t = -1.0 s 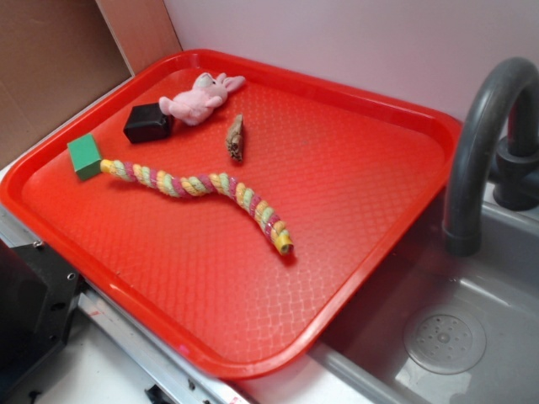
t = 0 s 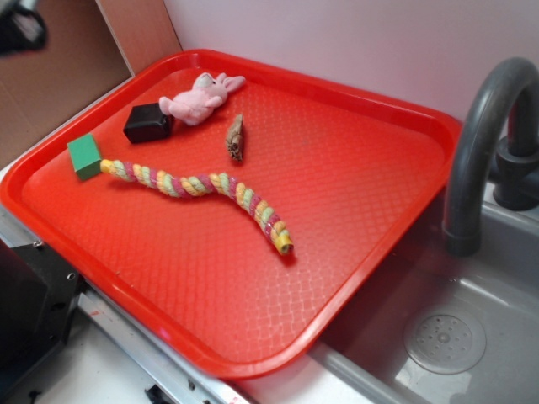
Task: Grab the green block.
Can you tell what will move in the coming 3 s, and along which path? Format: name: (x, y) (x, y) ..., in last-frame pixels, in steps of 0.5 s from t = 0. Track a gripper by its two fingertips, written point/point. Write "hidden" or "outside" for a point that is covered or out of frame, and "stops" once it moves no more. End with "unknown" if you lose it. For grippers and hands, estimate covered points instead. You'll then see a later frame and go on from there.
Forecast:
green block: (85, 157) (85, 157) (85, 157) (92, 151) (107, 121) (100, 86) (93, 50)
black box: (148, 123) (148, 123) (150, 121) (157, 114) (167, 102) stops
robot's right gripper: outside/(31, 52) (40, 118)/(100, 92) (62, 148)/(116, 122) (79, 164)/(132, 143) (105, 146)/(142, 131) (109, 140)/(147, 128) (97, 57)/(138, 48)

